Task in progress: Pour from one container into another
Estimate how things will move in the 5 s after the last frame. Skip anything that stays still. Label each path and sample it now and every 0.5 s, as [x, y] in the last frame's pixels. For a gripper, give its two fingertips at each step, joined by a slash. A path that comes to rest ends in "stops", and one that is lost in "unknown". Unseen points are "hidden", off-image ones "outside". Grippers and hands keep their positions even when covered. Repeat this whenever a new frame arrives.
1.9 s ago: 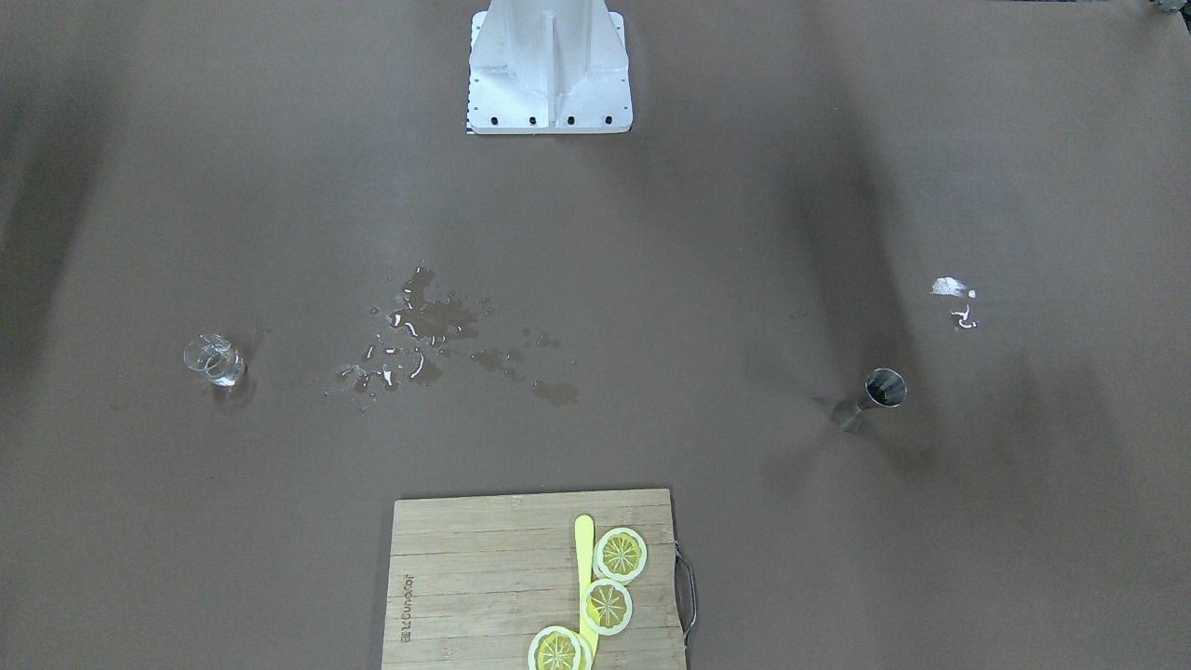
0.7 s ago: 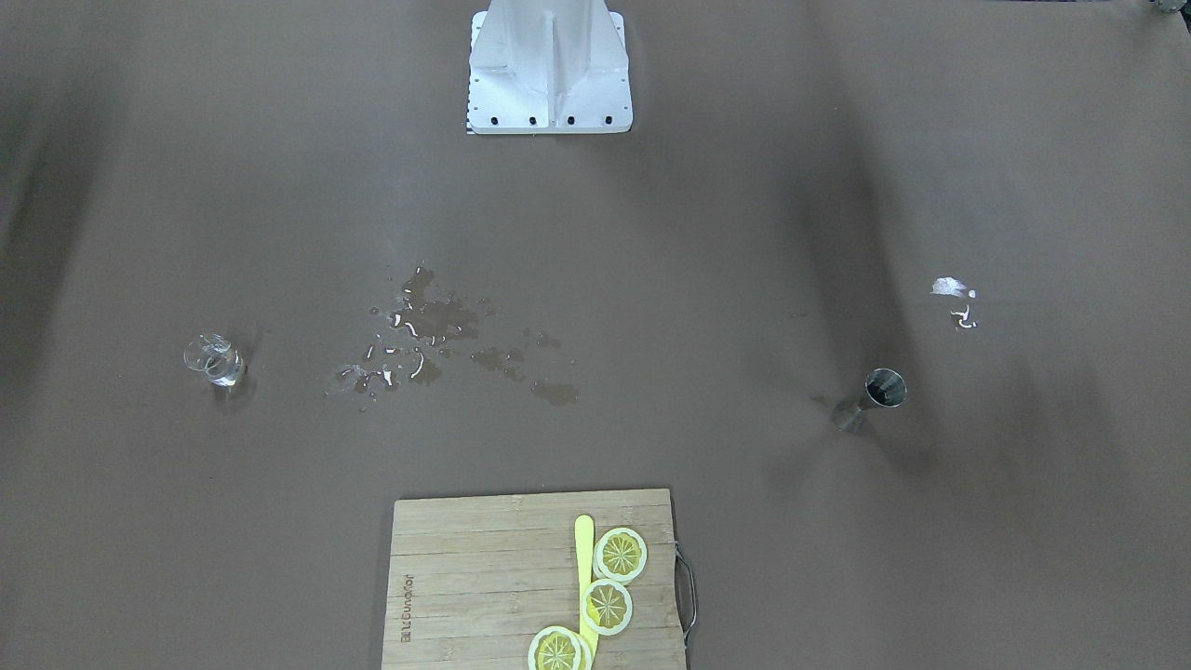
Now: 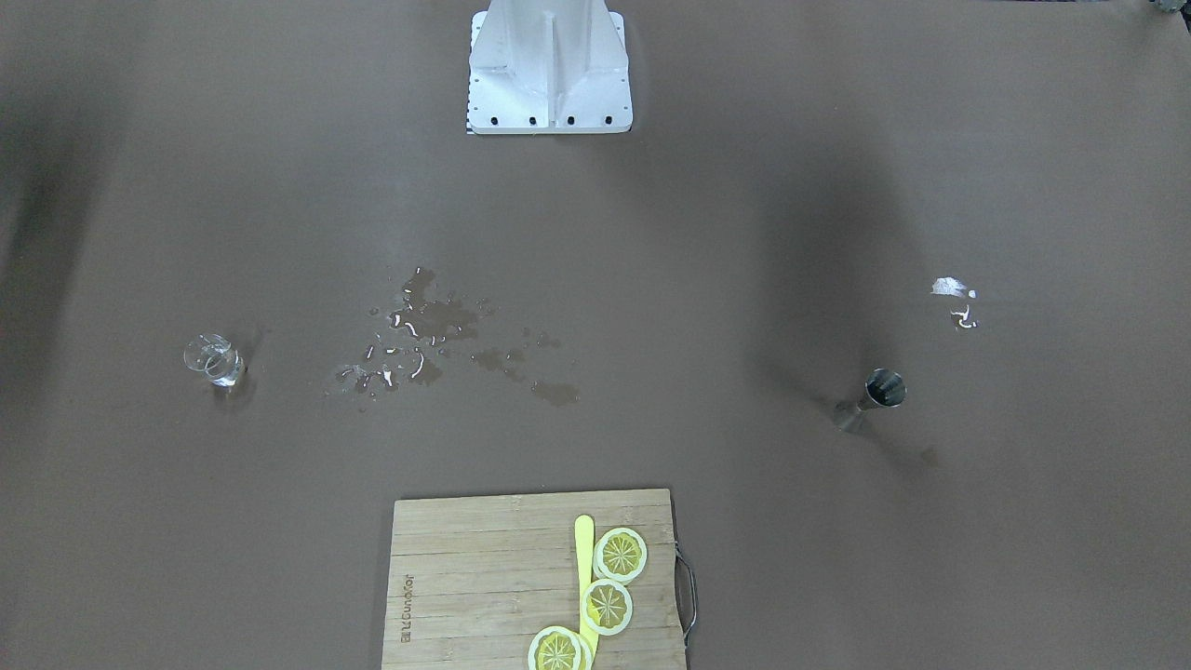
robot's left gripper: outside outside/[1145, 237] [1054, 229]/[982, 241] [893, 203]/[827, 221] [890, 246]/[831, 257] [872, 287]/[812, 295] [865, 327]/[805, 335] [875, 362]/[814, 373] [895, 383]/[835, 396] [900, 397]/[843, 411] [899, 403]/[849, 416]
robot's right gripper: outside outside outside outside outside outside outside outside outside [73, 286]/[21, 349] [97, 294]/[49, 358]

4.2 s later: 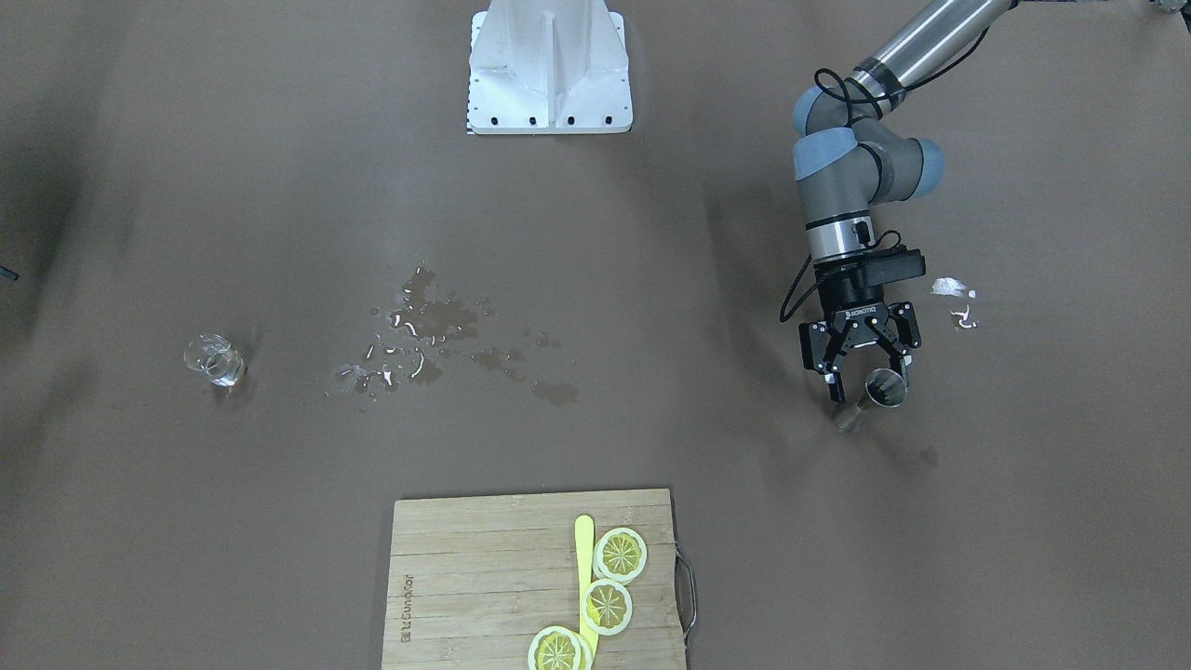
steel jigger: [871, 398] [871, 398] [871, 398] [873, 398] [875, 398] [878, 398] [898, 400] [880, 399] [802, 392] [742, 389] [681, 385]
robot's left gripper: [899, 388]/[840, 402] [900, 399]/[845, 413] [900, 405]/[853, 419] [895, 414]/[859, 425] [892, 417]/[859, 427] [887, 423]/[870, 428] [911, 431]/[896, 436] [905, 434]/[888, 436] [792, 432]/[772, 428] [713, 420]/[695, 413] [681, 423]/[664, 416]
robot's right gripper: [15, 280]/outside [88, 286]/[38, 349] [98, 298]/[50, 362] [104, 297]/[59, 361] [114, 275]/[81, 340] [121, 281]/[96, 346] [137, 299]/[120, 364] [151, 300]/[142, 362] [168, 305]/[163, 366] [176, 318]/[171, 379] [186, 331]/[179, 392]

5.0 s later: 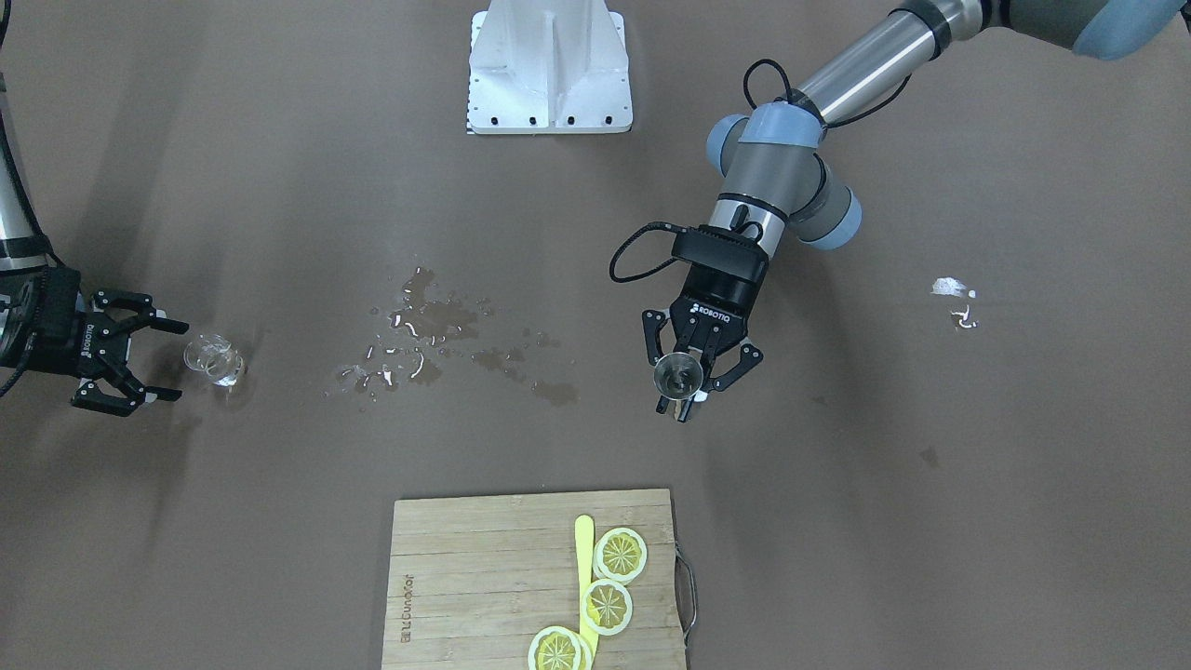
steel jigger: [677, 385] [629, 361] [582, 337] [536, 313] [511, 284] [500, 274] stops
small clear glass cup: [216, 361] [216, 361] [216, 361] [216, 361] [216, 363] [215, 364] [215, 366] [214, 368] [220, 350] [227, 327] [234, 305]
robot's left gripper: [680, 423]/[663, 416] [669, 418]/[652, 410] [611, 393]/[596, 384] [531, 345]/[519, 334] [501, 310]/[491, 298] [482, 300]/[473, 288] stops
robot's right gripper: [187, 332]/[180, 393] [206, 341]/[198, 402] [219, 342]/[212, 402] [224, 344]/[217, 401] [228, 349]/[221, 400] [231, 359]/[227, 392] [232, 357]/[227, 390] [233, 357]/[227, 390] [230, 359]/[221, 397] [225, 328]/[209, 370] [259, 303]/[238, 342]

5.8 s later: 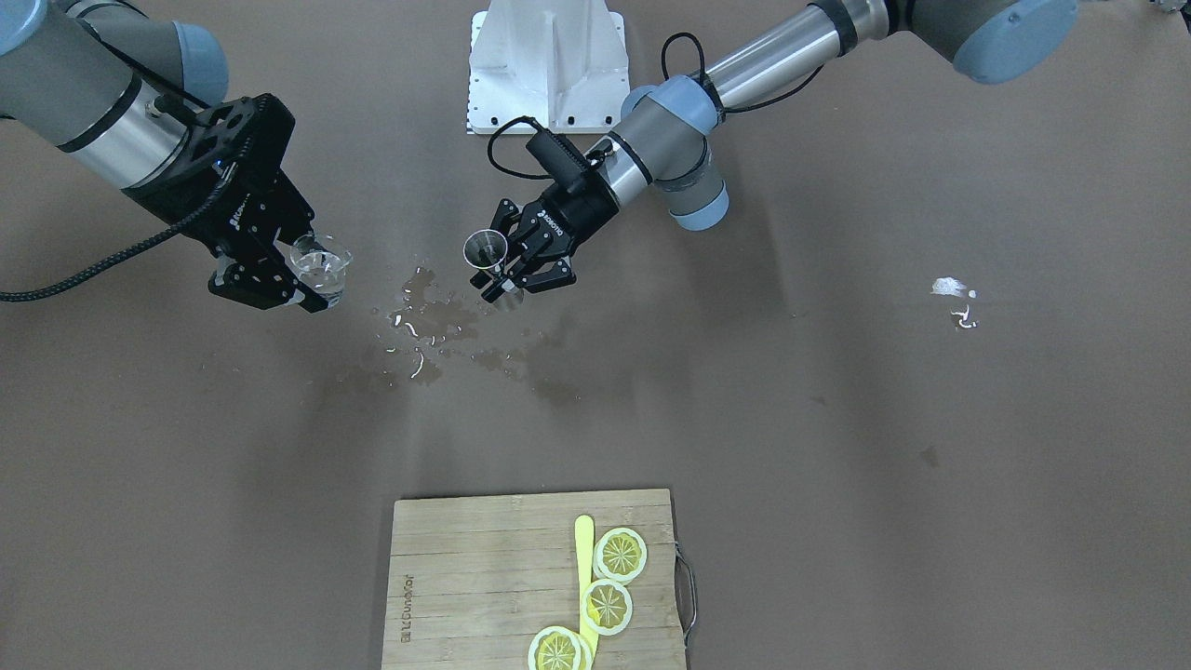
small clear glass cup: [318, 268] [331, 263] [343, 258] [356, 252] [374, 245] [392, 240] [410, 239] [423, 236] stops
robot's right gripper: [331, 272]/[321, 308] [338, 264]/[329, 301] [347, 263]/[339, 300] [367, 255]/[358, 293] [387, 243]/[379, 283] [392, 244]/[387, 282] [409, 245]/[406, 282] [417, 242]/[416, 279] [421, 235]/[420, 271] [418, 227]/[420, 263] [411, 227]/[413, 263]

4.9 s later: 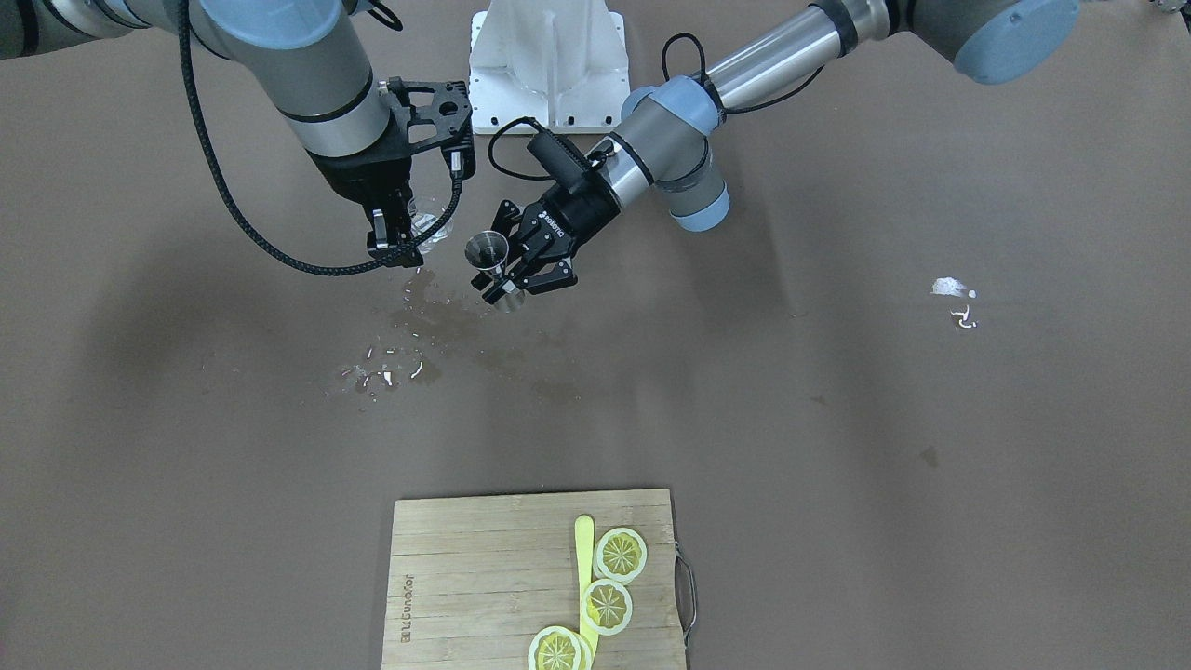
robot's right gripper: [412, 227]/[414, 263] [409, 223]/[411, 259] [405, 218]/[405, 255] [410, 223]/[409, 260] [416, 225]/[415, 263] [414, 222]/[413, 260] [422, 223]/[421, 261] [427, 227]/[426, 266] [426, 230]/[424, 269] [433, 226]/[432, 264] [443, 210]/[442, 249]

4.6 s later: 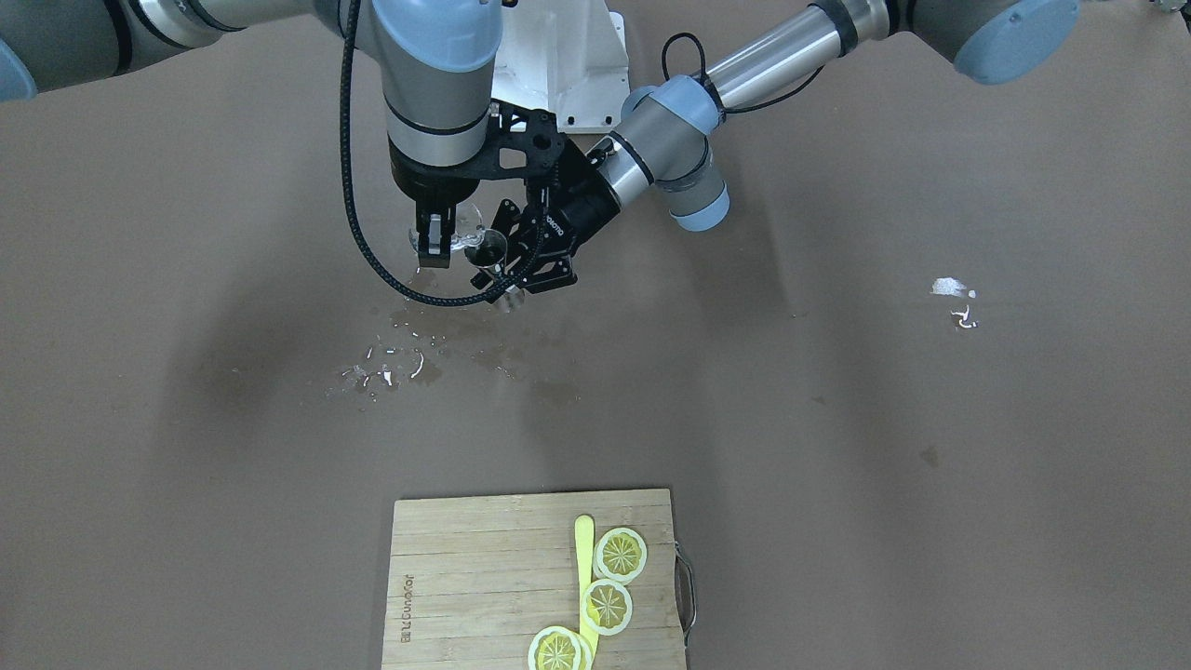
steel jigger: [495, 268] [501, 273] [507, 277] [522, 284] [606, 307] [691, 329] [777, 349] [868, 362] [943, 376] [966, 394] [994, 403]
small clear glass cup: [449, 231] [417, 226] [385, 222] [356, 221] [343, 249] [331, 277] [316, 305] [291, 336] [276, 363] [292, 380] [317, 380]
robot's left gripper: [483, 300]/[474, 289] [483, 300]/[474, 289] [483, 301]/[474, 289] [503, 315]/[493, 304] [538, 338]/[526, 327] [640, 363]/[625, 352] [788, 393]/[770, 383] [899, 401]/[878, 393] [943, 423]/[921, 416] [967, 435]/[946, 433] [1005, 439]/[987, 444]
robot's right gripper: [436, 223]/[435, 262] [440, 208]/[439, 246] [397, 203]/[396, 241] [348, 222]/[344, 261] [335, 252]/[329, 290] [350, 291]/[338, 329] [328, 301]/[317, 336] [305, 333]/[293, 368] [293, 359]/[281, 393] [309, 374]/[299, 407] [331, 371]/[322, 404]

